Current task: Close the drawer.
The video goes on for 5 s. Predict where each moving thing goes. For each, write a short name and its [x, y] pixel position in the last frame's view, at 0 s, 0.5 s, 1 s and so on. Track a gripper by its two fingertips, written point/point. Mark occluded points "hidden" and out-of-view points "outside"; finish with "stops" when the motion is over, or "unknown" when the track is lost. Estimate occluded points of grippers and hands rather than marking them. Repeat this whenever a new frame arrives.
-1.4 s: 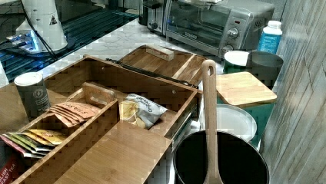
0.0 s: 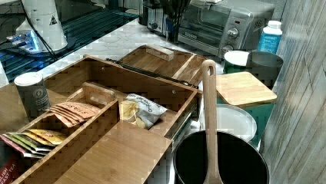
wooden drawer with black handle: [120, 100] [120, 100] [120, 100] [119, 101] [118, 102] [113, 107] [88, 132] [78, 142] stops
black robot gripper: [170, 41]/[174, 42] [167, 61]/[171, 62] [164, 74]/[168, 75] [161, 76]/[166, 77] [159, 78]/[163, 79] [153, 84]/[157, 85] [131, 109]/[136, 111] [122, 120]/[127, 122] stops

